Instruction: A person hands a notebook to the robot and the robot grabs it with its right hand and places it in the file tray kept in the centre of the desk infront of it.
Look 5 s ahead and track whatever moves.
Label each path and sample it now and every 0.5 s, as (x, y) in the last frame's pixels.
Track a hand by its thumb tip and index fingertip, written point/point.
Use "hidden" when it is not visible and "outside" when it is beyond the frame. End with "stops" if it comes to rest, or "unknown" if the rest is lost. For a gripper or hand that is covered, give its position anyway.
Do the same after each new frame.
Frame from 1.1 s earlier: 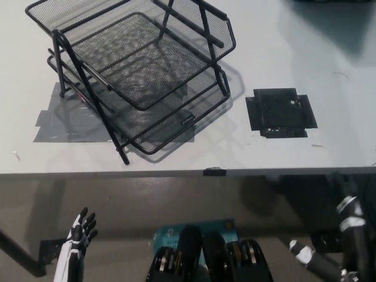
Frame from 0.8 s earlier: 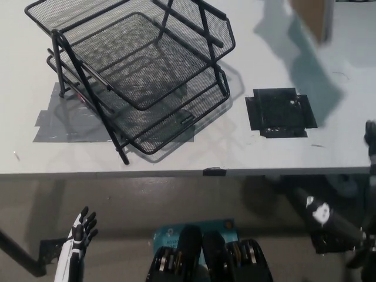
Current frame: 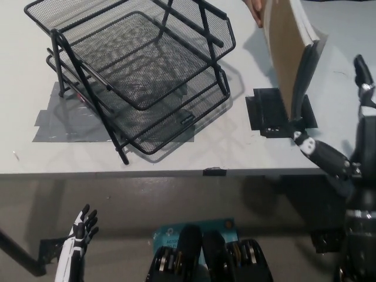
purple notebook with brown back: (292, 46) (293, 43) (285, 38) (280, 33) (283, 32) (288, 27) (348, 8) hidden (240, 13) (167, 40) (168, 54)
left robot hand: (81, 223)/(88, 204) (81, 223)/(88, 204) (82, 222)/(88, 203) (82, 221)/(89, 203) (82, 221)/(89, 202) (83, 217)/(90, 197) stops
right robot hand: (288, 125)/(358, 56) (259, 123)/(318, 55) (244, 96)/(297, 30) (247, 80)/(299, 19) (262, 69)/(299, 38) (276, 54)/(308, 39) (323, 13)/(357, 6) outside (257, 13)/(266, 1) (216, 41)/(208, 21) (216, 56)/(209, 44)
human hand: (258, 9)/(261, 26) (261, 8)/(263, 25) (260, 12)/(264, 27) (252, 3)/(258, 19) (255, 3)/(260, 18) outside outside outside outside outside outside

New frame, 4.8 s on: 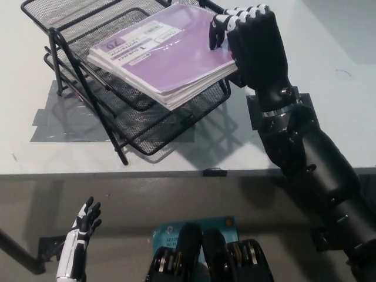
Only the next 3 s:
purple notebook with brown back: (167, 53) (167, 53) (158, 38) (146, 17) (144, 30) (131, 32) (122, 36)
left robot hand: (85, 217)/(92, 197) (86, 217)/(92, 197) (88, 217)/(94, 197) (91, 217)/(97, 197) (93, 216)/(99, 196) (95, 215)/(101, 195) (98, 214)/(104, 194)
right robot hand: (216, 54)/(213, 49) (214, 55)/(203, 37) (202, 41)/(194, 22) (190, 23)/(189, 8) (183, 32)/(181, 2) (169, 33)/(171, 2) (162, 39)/(164, 2)

